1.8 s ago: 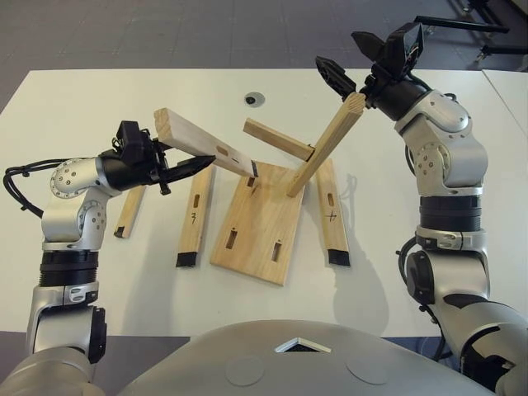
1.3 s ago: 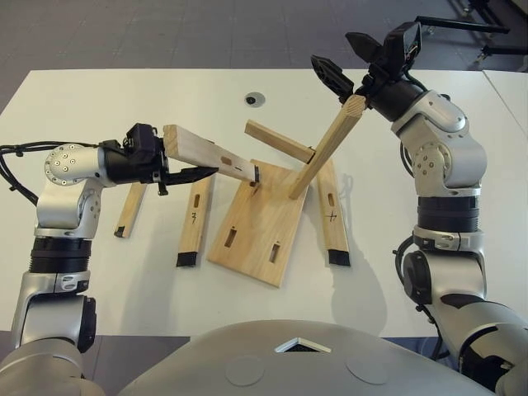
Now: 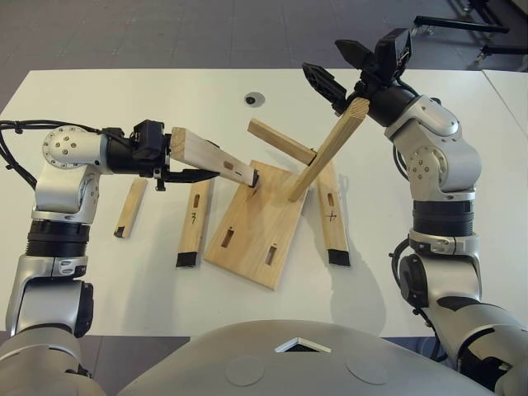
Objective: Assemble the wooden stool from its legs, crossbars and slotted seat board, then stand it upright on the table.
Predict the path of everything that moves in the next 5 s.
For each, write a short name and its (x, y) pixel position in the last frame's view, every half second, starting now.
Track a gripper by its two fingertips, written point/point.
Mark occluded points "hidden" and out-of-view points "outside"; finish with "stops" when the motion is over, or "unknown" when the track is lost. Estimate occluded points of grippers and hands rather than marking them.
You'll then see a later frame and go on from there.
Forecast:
slotted wooden seat board: (260, 220) (254, 239) (248, 257) (253, 260) stops
wooden leg marked 1: (212, 158) (197, 164) (182, 170) (186, 172) (193, 171) (200, 172) (207, 172) (208, 171) (207, 168) stops
wooden leg marked 2: (330, 148) (318, 159) (305, 169) (309, 172) (315, 178) (314, 179) (314, 180) (313, 180) (311, 177) stops
short wooden crossbar: (282, 141) (267, 156) (252, 172) (257, 174) stops
left gripper: (219, 174)/(216, 151) (203, 179)/(202, 157) (186, 185)/(188, 163) (190, 186)/(192, 165) (198, 186)/(199, 166) (207, 190)/(205, 169) (216, 193)/(211, 173) (217, 191)/(212, 173) (217, 188)/(210, 169) stops
right gripper: (302, 64)/(334, 41) (299, 66)/(331, 44) (296, 68)/(328, 46) (287, 45)/(318, 15) (281, 91)/(301, 58) (277, 102)/(292, 66) (273, 114)/(282, 74) (272, 121)/(278, 78) (271, 114)/(275, 69) (254, 61)/(259, 11) (243, 126)/(232, 79)

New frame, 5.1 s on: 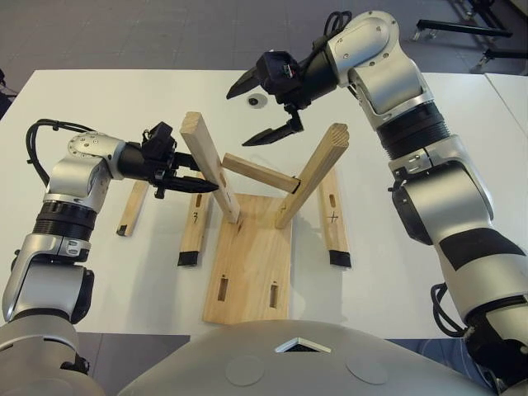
right gripper: (243, 144)/(227, 98) (237, 155)/(218, 111) (246, 165)/(223, 124) (242, 163)/(219, 122) (234, 159)/(212, 117) (238, 164)/(216, 124) (239, 162)/(218, 122) (224, 163)/(205, 122) (229, 162)/(212, 124) (233, 162)/(218, 126) (237, 163)/(223, 128)

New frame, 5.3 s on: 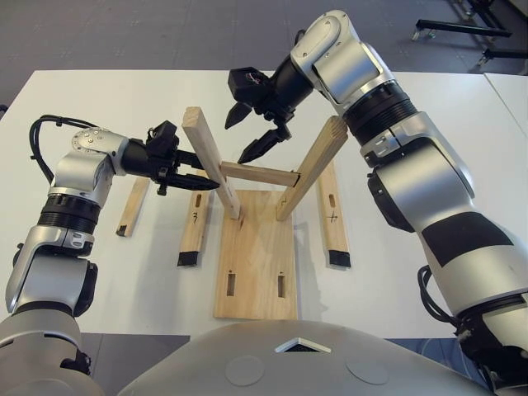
slotted wooden seat board: (257, 252) (257, 252) (257, 252) (256, 253) (253, 254) (251, 256) (248, 255) (245, 255) (244, 254) (252, 255) (252, 255)
wooden leg marked 1: (212, 161) (211, 160) (211, 160) (209, 162) (206, 165) (203, 166) (202, 166) (201, 165) (200, 164) (205, 165) (206, 165)
wooden leg marked 2: (314, 167) (313, 166) (313, 166) (311, 168) (310, 170) (308, 171) (304, 171) (300, 170) (298, 170) (304, 167) (305, 167)
short wooden crossbar: (259, 174) (259, 173) (259, 175) (258, 177) (256, 181) (254, 183) (251, 182) (249, 181) (248, 181) (252, 180) (254, 180)
left gripper: (220, 185)/(215, 166) (220, 184)/(215, 165) (220, 184)/(214, 165) (218, 187)/(212, 167) (215, 190)/(209, 169) (213, 192)/(206, 170) (211, 192)/(205, 168) (209, 191)/(204, 166) (209, 194)/(205, 164) (212, 209)/(209, 163) (163, 111)/(136, 60)
right gripper: (238, 163)/(225, 129) (236, 166)/(223, 131) (241, 169)/(227, 134) (258, 144)/(251, 110) (277, 113)/(279, 80) (293, 93)/(303, 61) (299, 116)/(306, 87) (305, 138)/(309, 113) (310, 157)/(312, 131) (314, 159)/(318, 116) (353, 54)/(353, 7)

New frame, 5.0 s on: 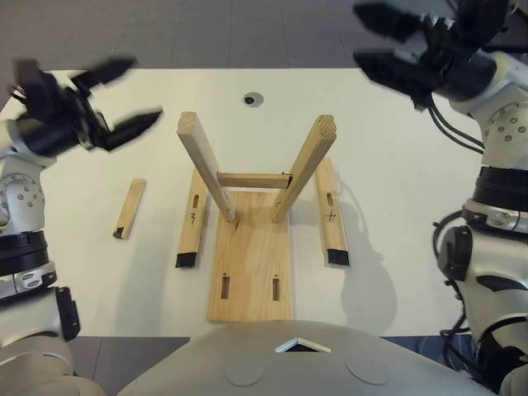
slotted wooden seat board: (252, 255) (252, 255) (252, 255) (252, 255) (252, 255) (255, 254) (262, 254) (270, 253) (270, 245) (267, 233) (262, 219)
wooden leg marked 1: (206, 165) (206, 165) (206, 165) (206, 165) (207, 165) (214, 164) (222, 163) (228, 163) (227, 155) (224, 143) (220, 130)
wooden leg marked 2: (305, 167) (305, 167) (306, 169) (307, 170) (307, 170) (313, 170) (318, 168) (323, 165) (321, 155) (316, 143) (308, 130)
short wooden crossbar: (254, 180) (254, 180) (254, 180) (255, 181) (255, 181) (261, 180) (268, 179) (273, 178) (271, 169) (268, 158) (263, 144)
left gripper: (163, 111)/(136, 60) (194, 0)/(132, 0) (177, 0)/(109, 0) (160, 0)/(87, 0) (157, 62)/(105, 52) (189, 105)/(148, 92) (204, 147)/(171, 122) (210, 215)/(190, 166) (229, 216)/(215, 176) (246, 204)/(233, 175) (246, 198)/(233, 169)
right gripper: (353, 54)/(353, 7) (304, 55)/(326, 0) (330, 52)/(346, 0) (356, 49)/(367, 0) (359, 108)/(369, 66) (341, 142)/(351, 104) (338, 175)/(342, 136) (335, 230)/(329, 189) (300, 230)/(297, 197) (270, 213)/(271, 188) (275, 191)/(279, 166)

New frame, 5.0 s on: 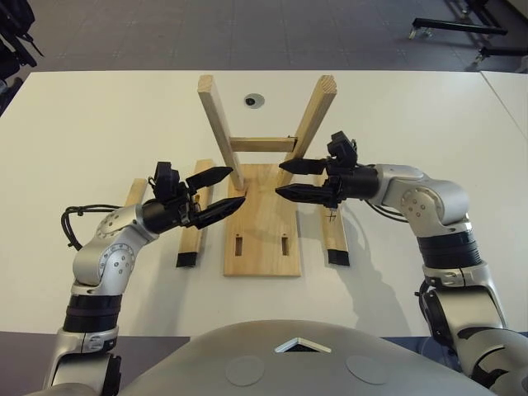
short wooden crossbar: (130, 208) (132, 208) (133, 208) (134, 209) (119, 147) (167, 79) (250, 42) (249, 43) (250, 45) hidden (342, 183)
left gripper: (246, 198)/(233, 169) (214, 204)/(196, 184) (181, 209)/(159, 199) (149, 215)/(122, 215) (128, 158)/(107, 159) (173, 97)/(153, 86) (251, 64)/(233, 39) (251, 65)/(233, 40) (225, 60)/(203, 38) (98, 26)/(52, 17) (20, 91)/(0, 95)
right gripper: (275, 191)/(279, 166) (323, 144)/(328, 126) (372, 97)/(378, 86) (421, 49)/(427, 45) (414, 27)/(422, 20) (360, 5)/(371, 0) (282, 0)/(296, 0) (272, 0)/(282, 0) (269, 0)/(278, 0) outside (352, 149)/(359, 146)

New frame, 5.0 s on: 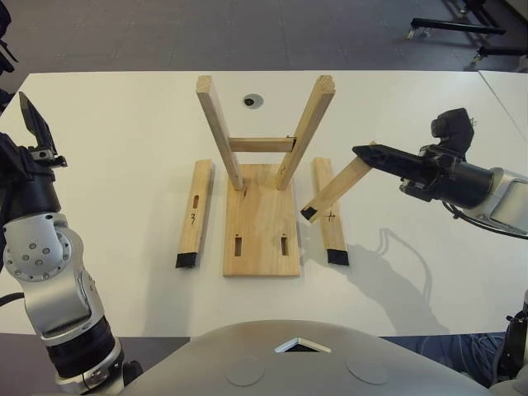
short wooden crossbar: (342, 183) (353, 185) (358, 173) (349, 173) (343, 180) (342, 183) (344, 179) (353, 172) (362, 166) (377, 146) (379, 140)
wooden leg marked 4: (332, 212) (332, 212) (327, 213) (324, 214) (324, 214) (324, 214) (329, 211) (342, 201) (355, 191) (365, 173) (367, 168)
left gripper: (20, 91)/(0, 95) (24, 87)/(0, 89) (39, 80)/(0, 77) (56, 76)/(10, 72) (66, 78)/(21, 73) (73, 80)/(30, 75) (79, 85)/(35, 78) (83, 84)/(40, 78) (88, 83)/(45, 78) (93, 95)/(52, 94) (83, 101)/(42, 102)
right gripper: (352, 149)/(359, 146) (356, 161)/(366, 157) (358, 152)/(368, 147) (348, 153)/(360, 148) (343, 161)/(355, 157) (344, 163)/(355, 160) (345, 159)/(356, 156) (351, 155)/(362, 150) (358, 150)/(368, 145) (362, 161)/(374, 154) (360, 114)/(393, 104)

